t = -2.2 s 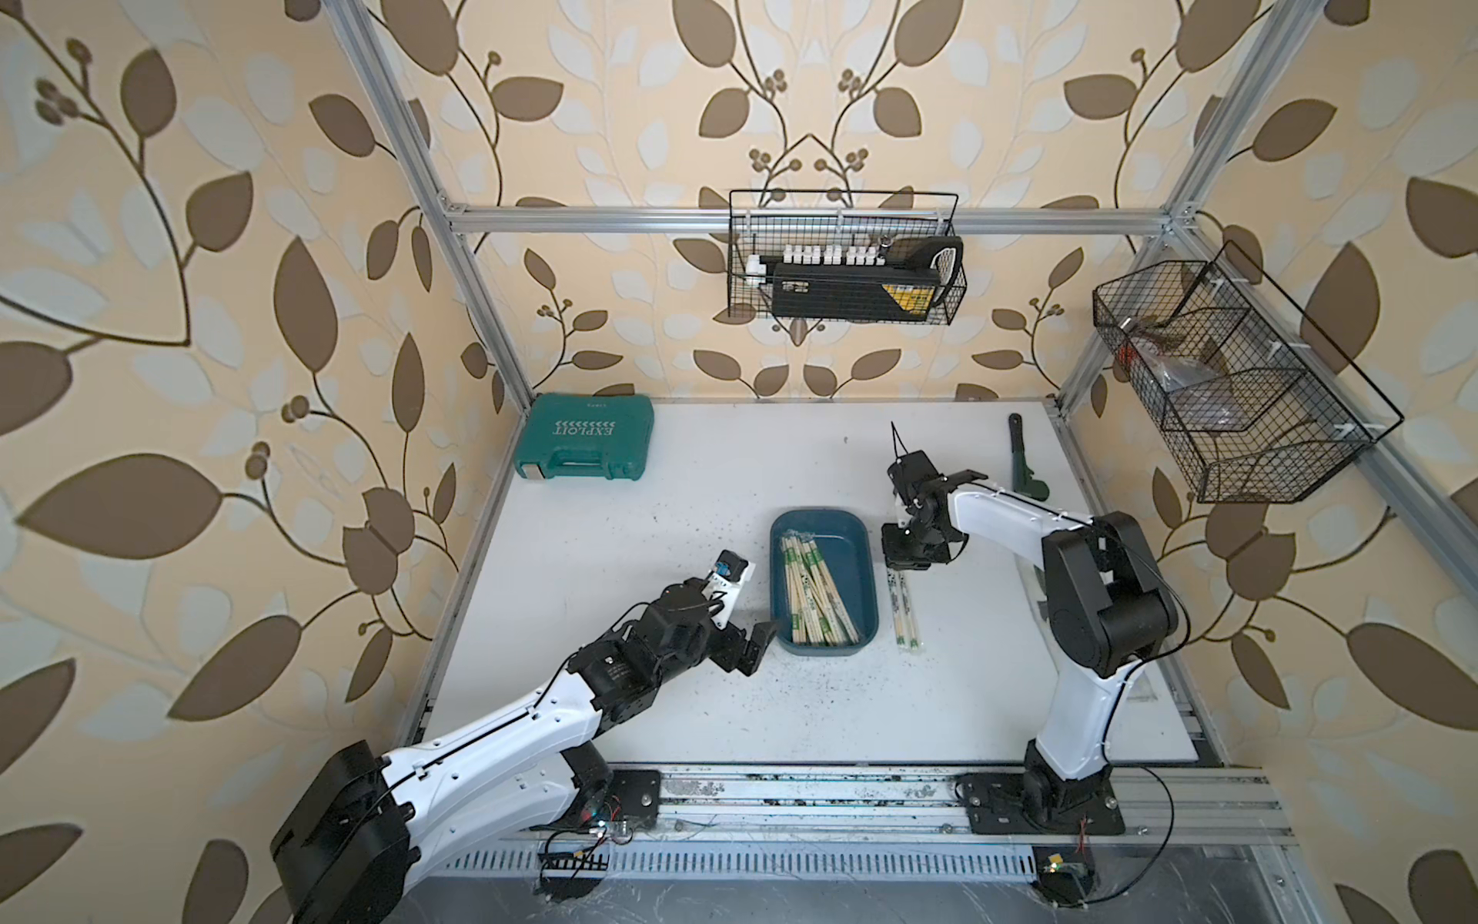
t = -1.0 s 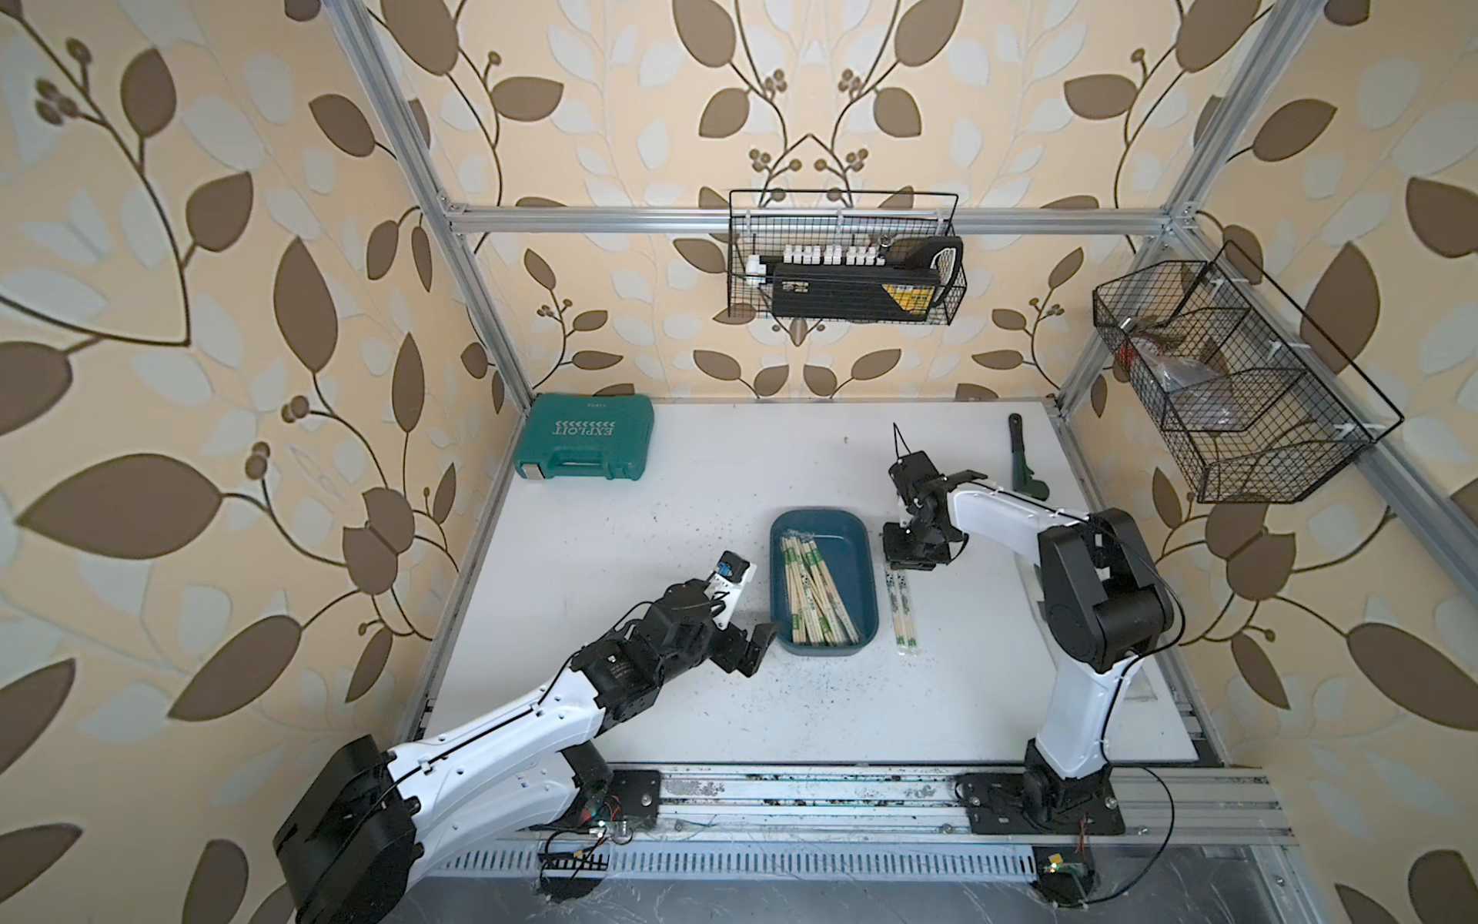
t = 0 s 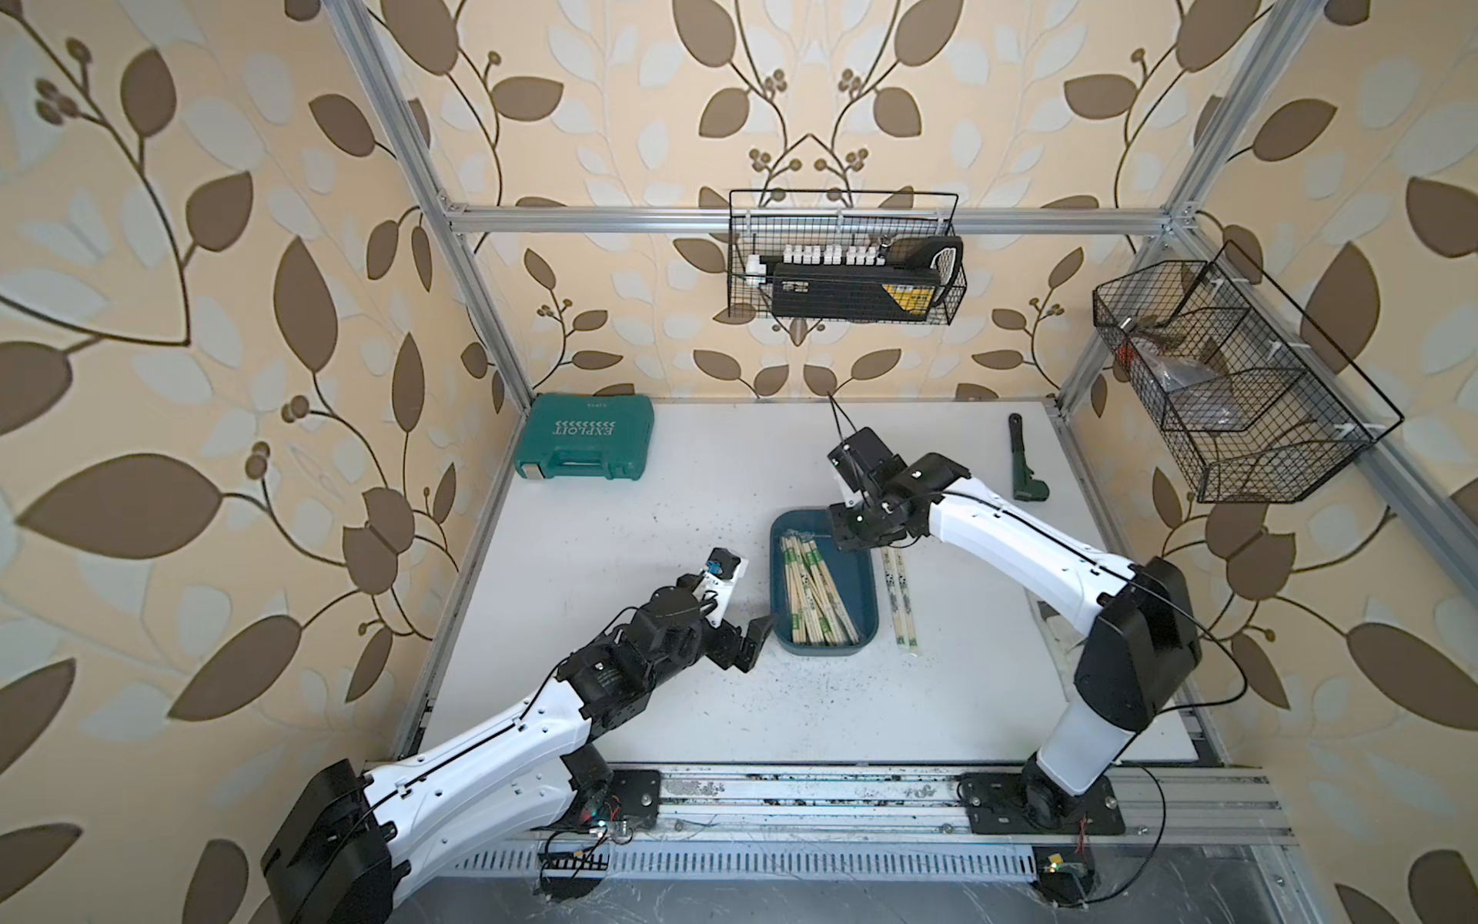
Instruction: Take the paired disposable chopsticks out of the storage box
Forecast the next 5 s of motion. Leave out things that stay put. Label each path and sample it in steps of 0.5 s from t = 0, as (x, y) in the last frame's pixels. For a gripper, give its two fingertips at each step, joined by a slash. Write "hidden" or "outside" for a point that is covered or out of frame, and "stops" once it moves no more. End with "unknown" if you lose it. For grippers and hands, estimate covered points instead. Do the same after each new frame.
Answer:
wrapped pair of disposable chopsticks: (834, 591) (834, 591) (834, 591) (834, 591) (834, 591) (836, 591) (836, 591) (836, 591) (838, 588) (844, 576) (866, 553)
right gripper: (838, 545)/(852, 543) (818, 561)/(832, 559) (814, 568)/(828, 565) (813, 571)/(827, 568) (815, 570)/(828, 568) (819, 569)/(831, 566) (820, 566)/(828, 564) (820, 566)/(827, 564) (822, 561)/(829, 559) (829, 545)/(836, 543) (855, 519)/(862, 517)

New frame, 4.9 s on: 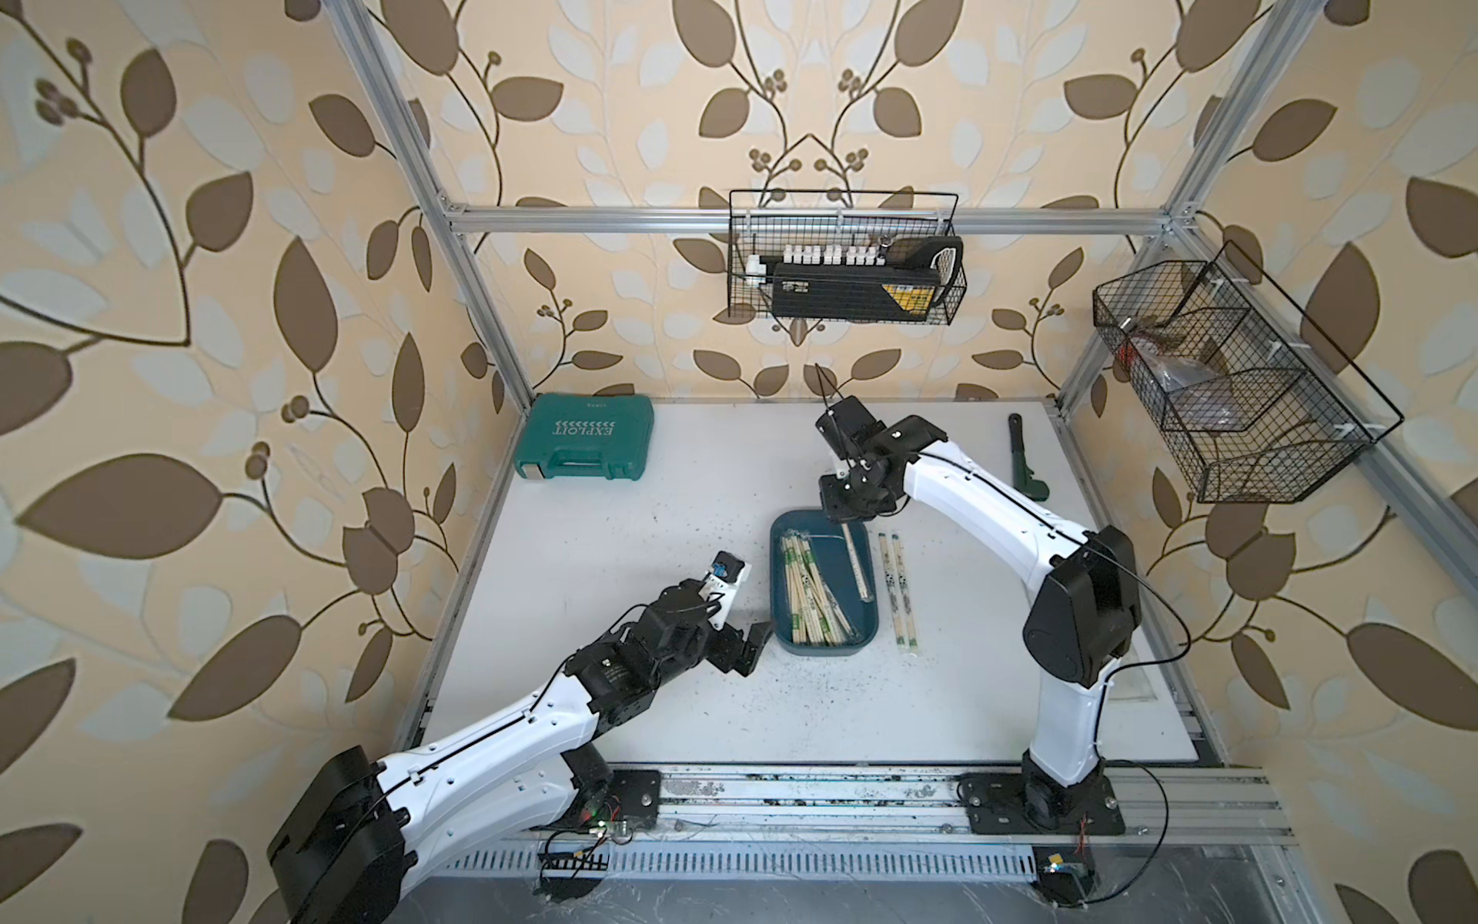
wrapped pair of disposable chopsticks: (850, 552) (928, 557) (932, 574) (929, 581) (924, 587) stops
right gripper: (838, 517)/(845, 515) (921, 527)/(928, 527) (923, 548)/(930, 548) (920, 556)/(927, 556) (915, 561)/(921, 561) stops

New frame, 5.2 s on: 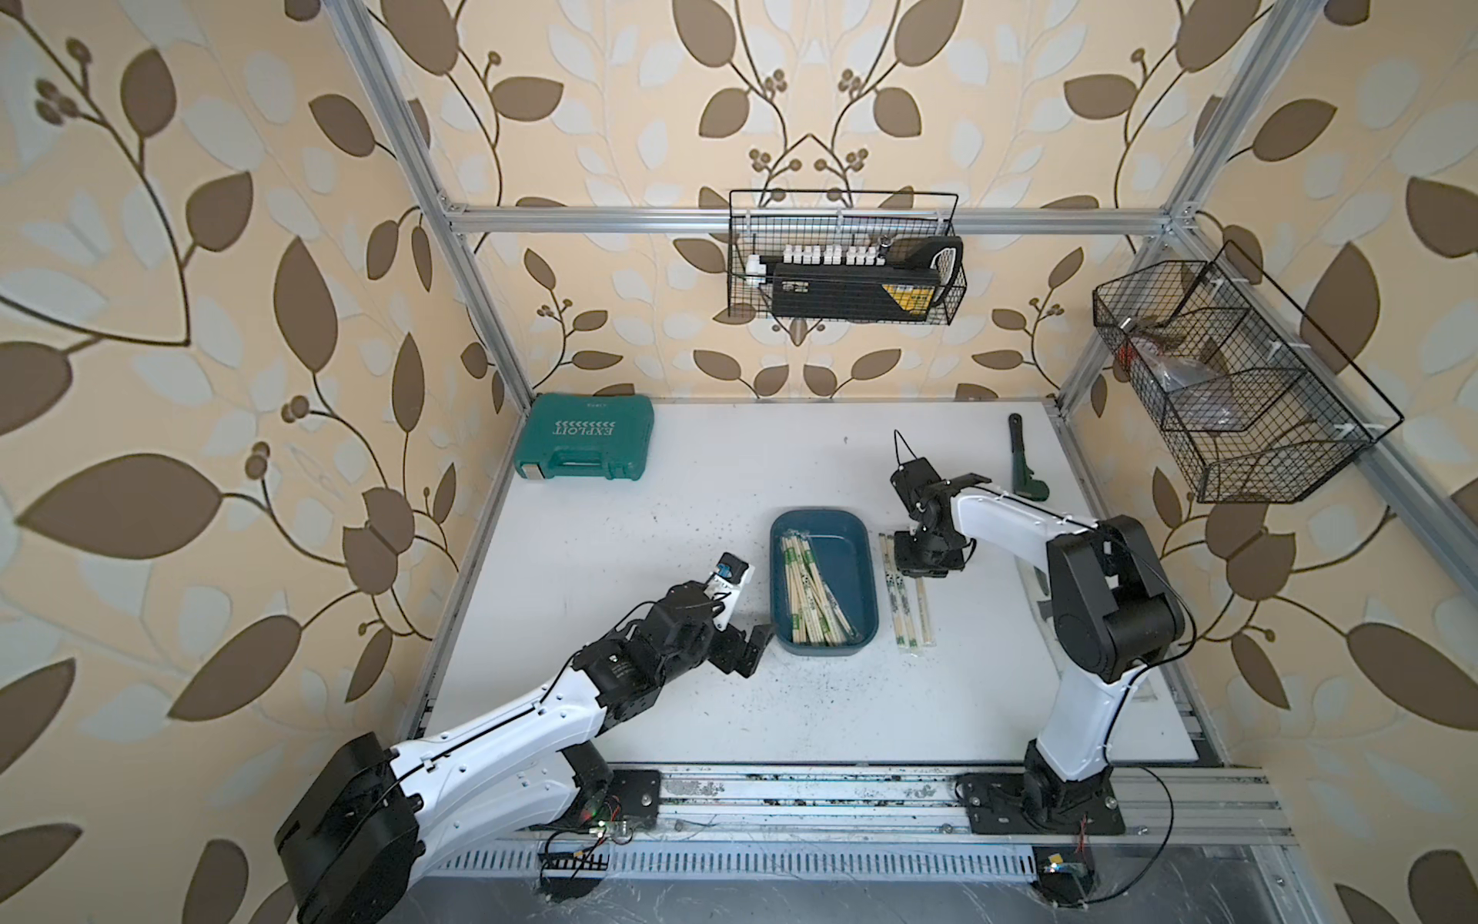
right gripper: (910, 571)/(921, 571) (911, 564)/(923, 564) (911, 558)/(925, 558) (912, 552)/(926, 552) (834, 562)/(848, 560) (816, 567)/(829, 565) stops

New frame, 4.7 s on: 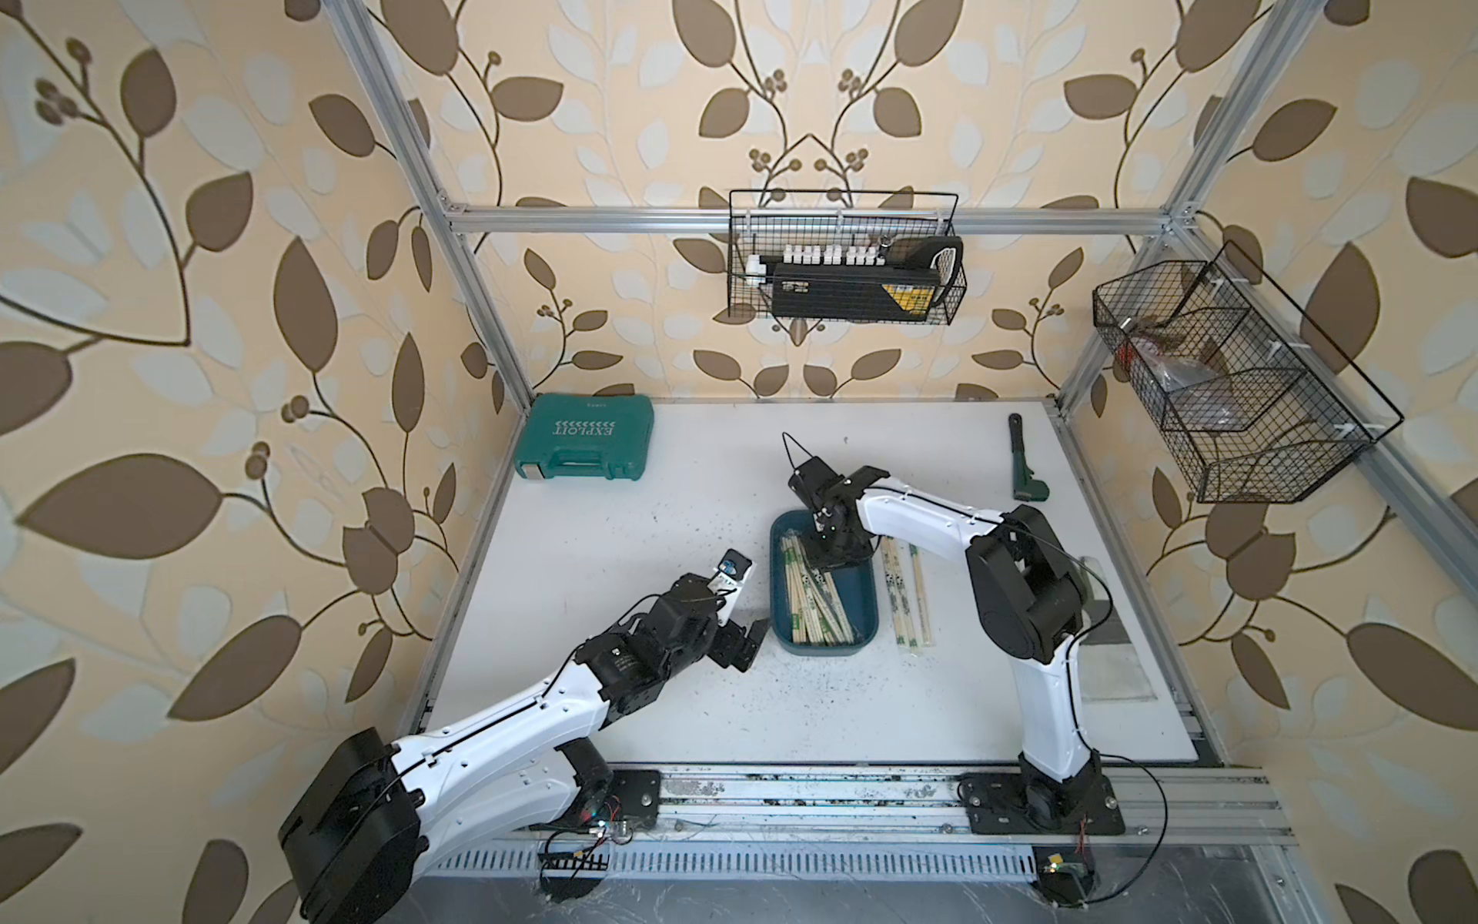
wrapped pair of disposable chopsticks: (831, 589) (836, 589) (834, 589) (834, 589) (834, 589) (834, 589) (834, 589) (851, 572) (908, 553) (942, 574) (941, 582)
right gripper: (817, 566)/(827, 564) (817, 564)/(827, 561) (815, 557)/(827, 555) (815, 546)/(829, 544) (813, 560)/(827, 558) (815, 565)/(825, 562) (819, 564)/(826, 562) (838, 541)/(845, 538) (898, 519)/(905, 518) (935, 545)/(942, 545) (934, 552)/(941, 552)

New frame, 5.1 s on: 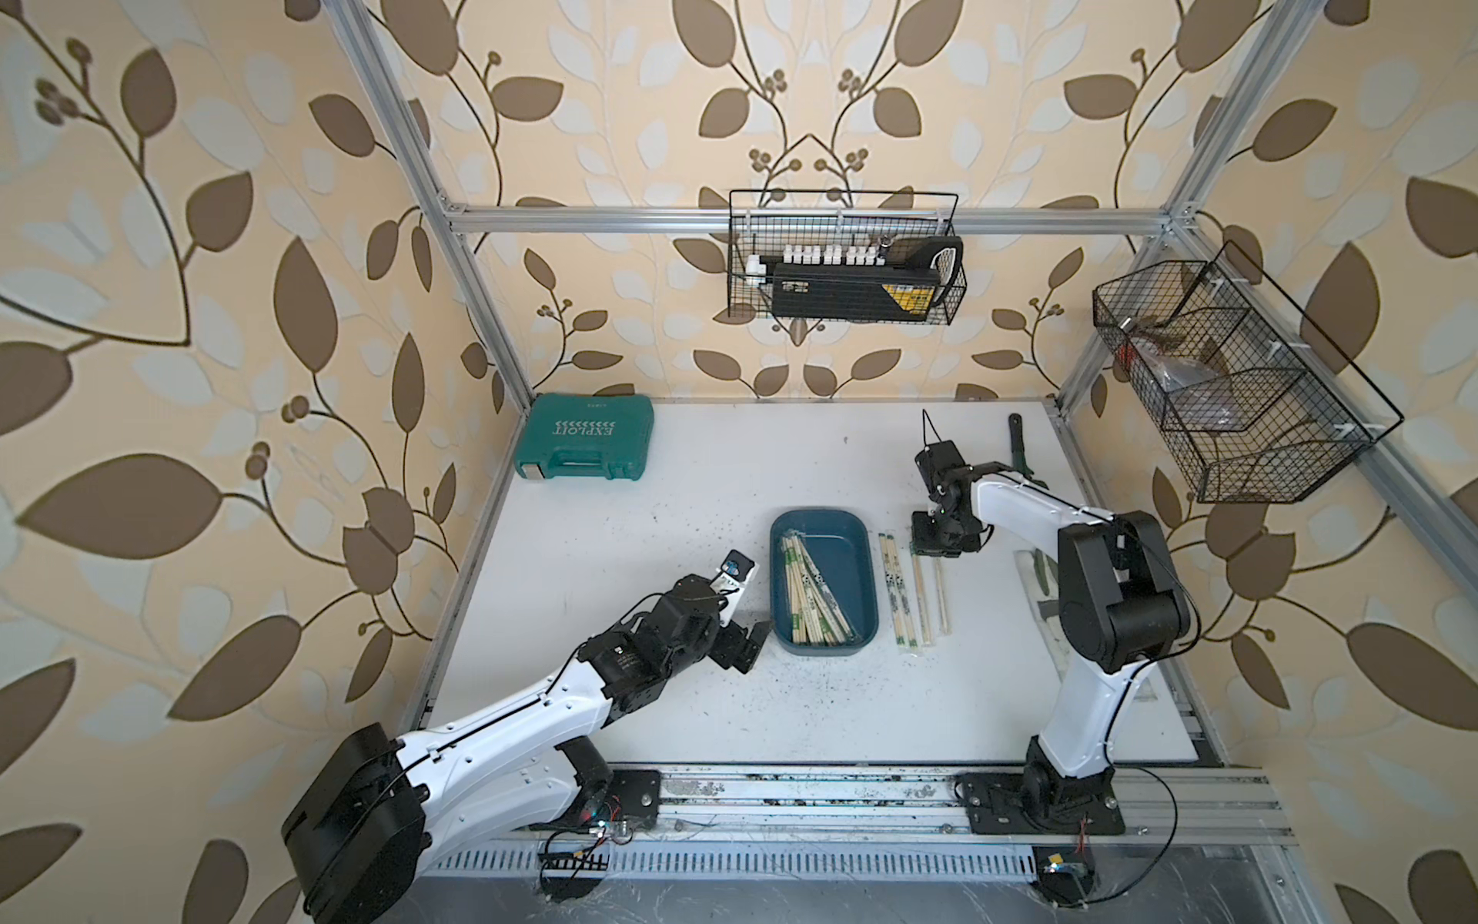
right gripper: (933, 552)/(940, 552) (931, 556)/(938, 556) (931, 559)/(938, 559) (931, 559)/(938, 559) (926, 561)/(938, 561) (917, 550)/(931, 550) (891, 566)/(905, 566) stops

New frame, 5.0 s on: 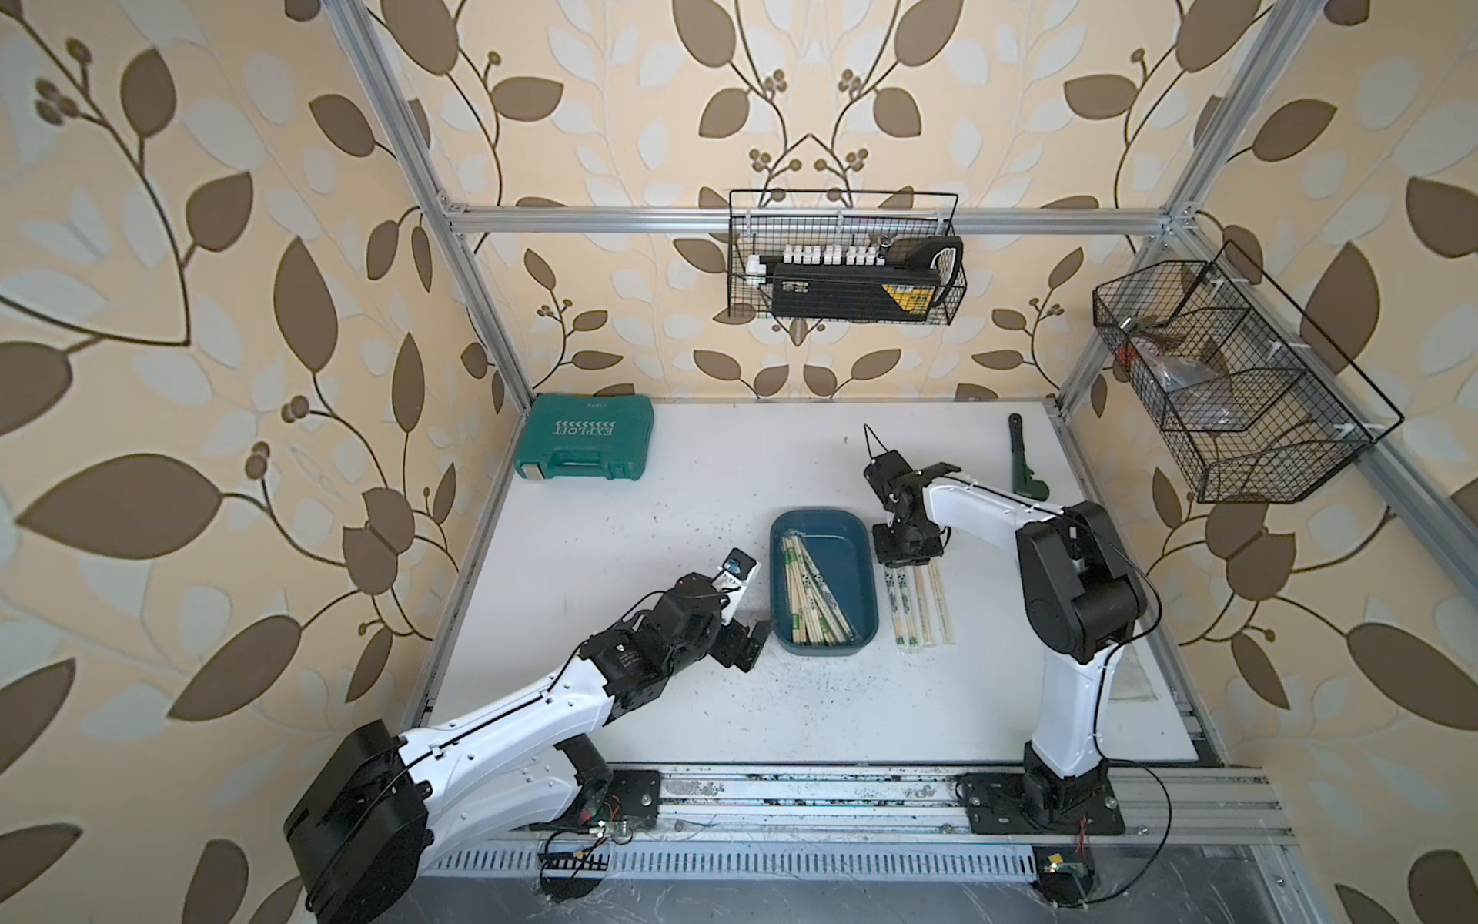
right gripper: (887, 561)/(896, 561) (872, 557)/(884, 557) (852, 555)/(865, 553) (831, 552)/(845, 550) (807, 570)/(821, 567) (802, 575)/(816, 572) (807, 572)/(818, 570) (814, 569)/(822, 567) (815, 571)/(822, 568) (822, 564)/(829, 561) (829, 557)/(836, 554)

